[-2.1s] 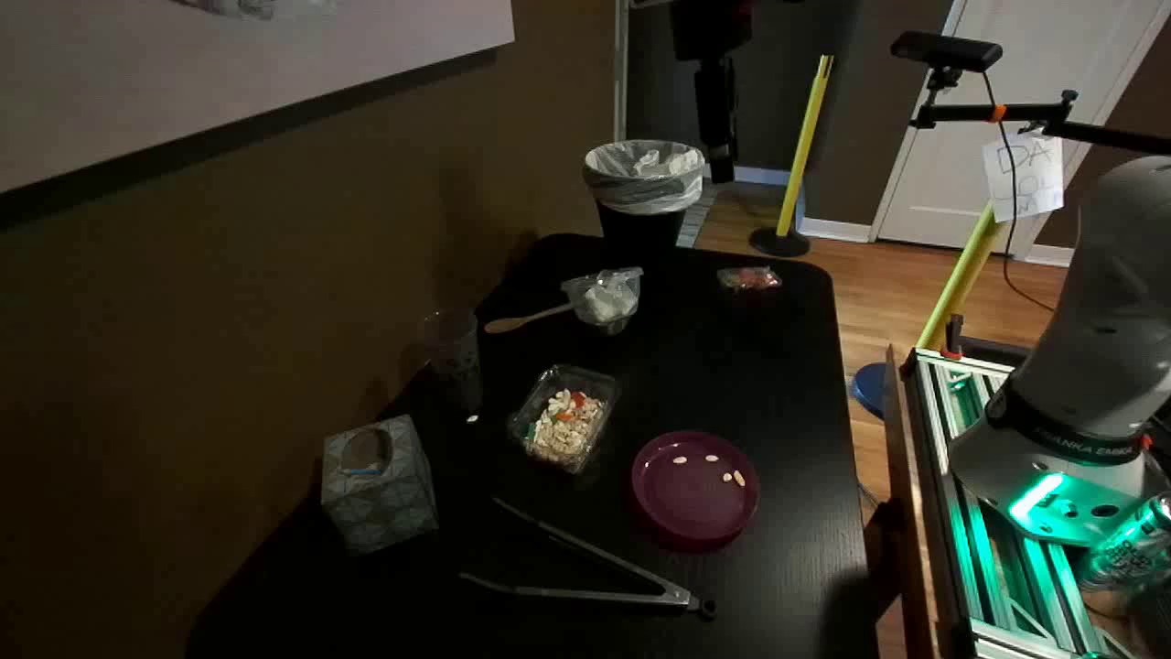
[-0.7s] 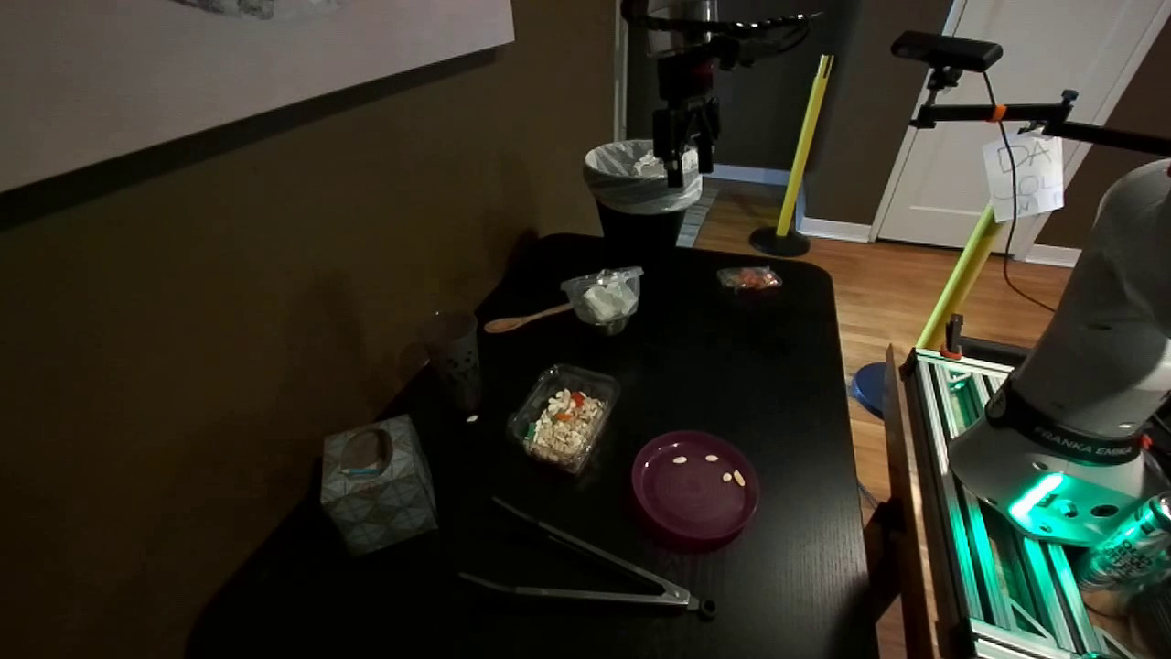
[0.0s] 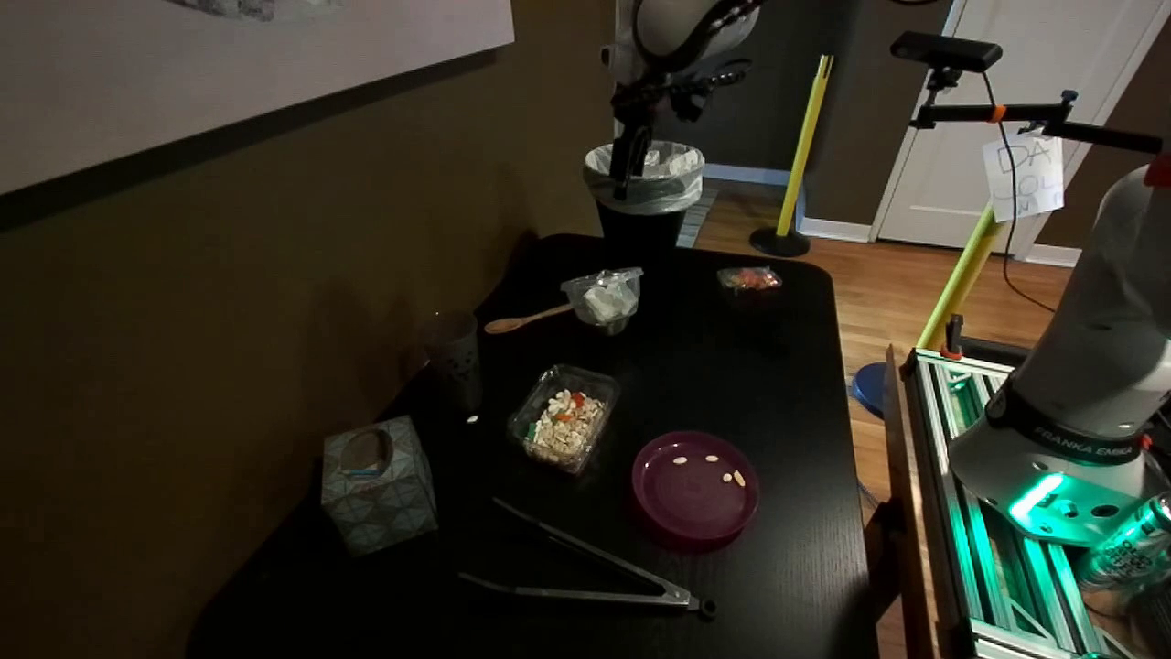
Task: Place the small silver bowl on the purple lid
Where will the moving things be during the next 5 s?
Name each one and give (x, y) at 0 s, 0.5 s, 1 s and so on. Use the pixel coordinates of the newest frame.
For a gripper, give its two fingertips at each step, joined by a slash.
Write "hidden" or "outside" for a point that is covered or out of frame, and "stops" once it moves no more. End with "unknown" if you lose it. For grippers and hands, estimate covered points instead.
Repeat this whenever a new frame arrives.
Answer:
clear plastic container with white paper: (604, 297) (604, 297) (604, 297) (604, 297) (607, 293) (611, 274) (628, 248) (675, 243) (708, 256) (727, 291) (722, 307)
gripper: (636, 174)/(622, 197) (614, 241)/(608, 260) (616, 270)/(612, 286) (612, 285)/(610, 294) (606, 284)/(605, 286) (595, 267)/(594, 268) (610, 237)/(609, 238) (653, 235)/(651, 236) (678, 254)/(676, 255) (695, 290)/(693, 291) (700, 293)/(682, 302)

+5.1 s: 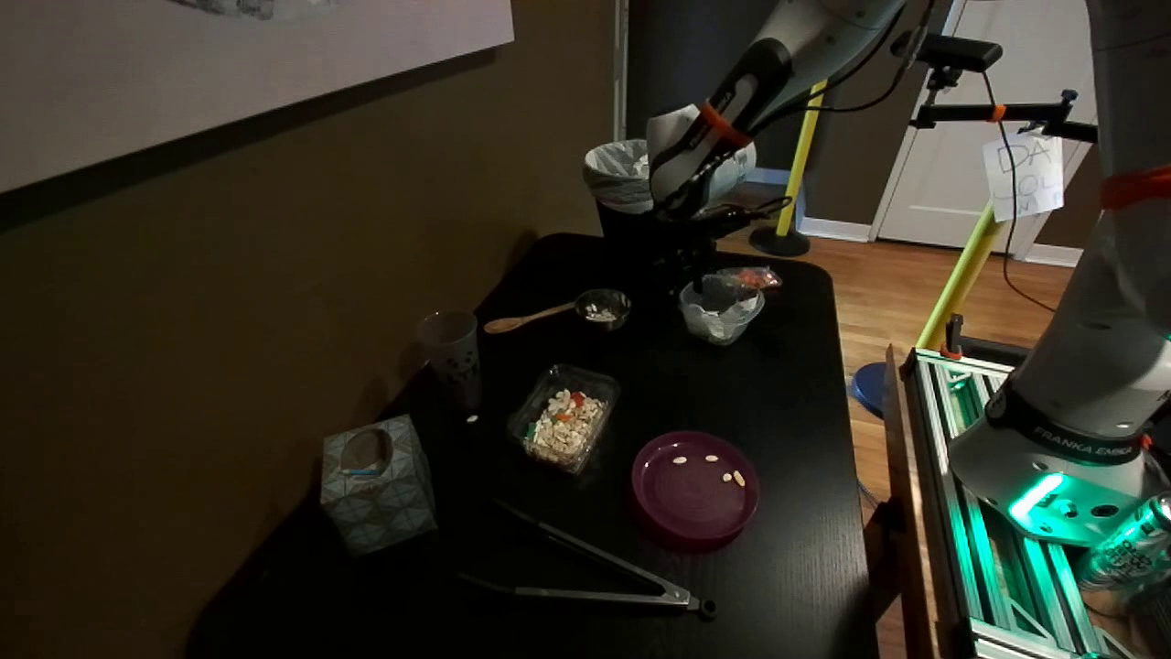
small silver bowl: (604, 309) (604, 309) (604, 309) (604, 309) (604, 309) (604, 309) (604, 309) (605, 307) (614, 310) (635, 320) (657, 329)
gripper: (698, 292)/(677, 302) (638, 272)/(605, 281) (600, 262)/(569, 256) (597, 262)/(566, 255) (623, 256)/(591, 252) (629, 261)/(597, 258) (647, 289)/(617, 287) (633, 307)/(621, 307) (631, 306)/(630, 306) (642, 307)/(642, 308) (666, 320)/(666, 321)

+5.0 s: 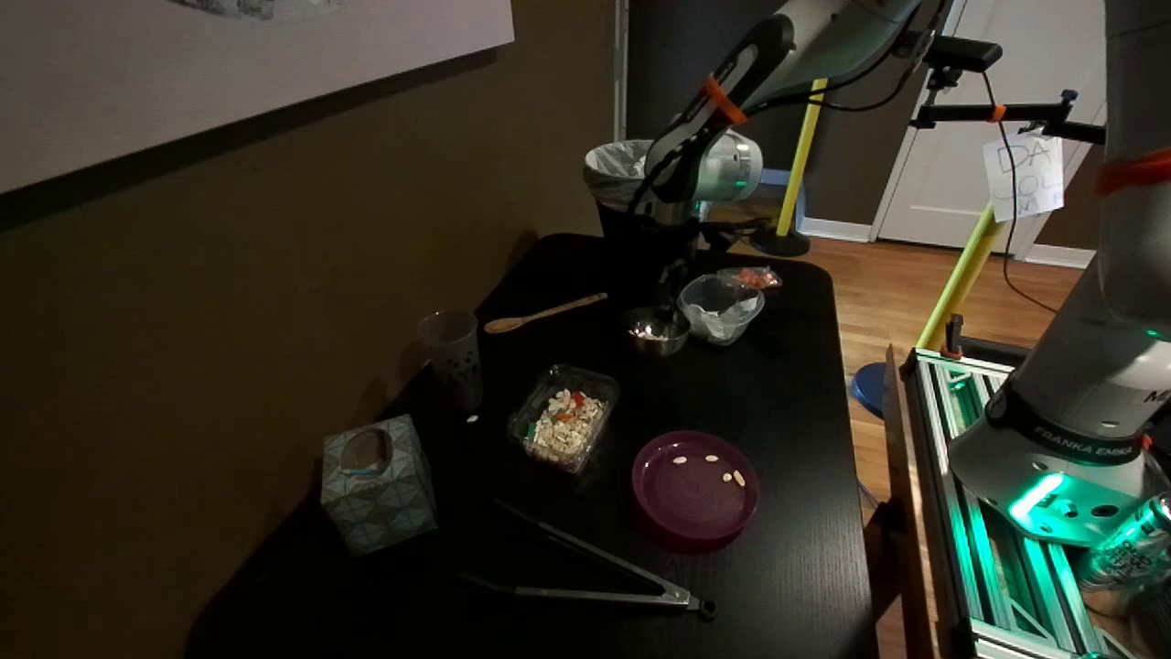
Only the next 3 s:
small silver bowl: (657, 329) (666, 374) (676, 404) (687, 412) (696, 424) (703, 457) (700, 466)
gripper: (666, 320)/(666, 321) (661, 343)/(660, 344) (686, 397)/(686, 398) (689, 398)/(690, 399) (670, 398)/(671, 399) (675, 435)/(677, 436) (662, 425)/(684, 441)

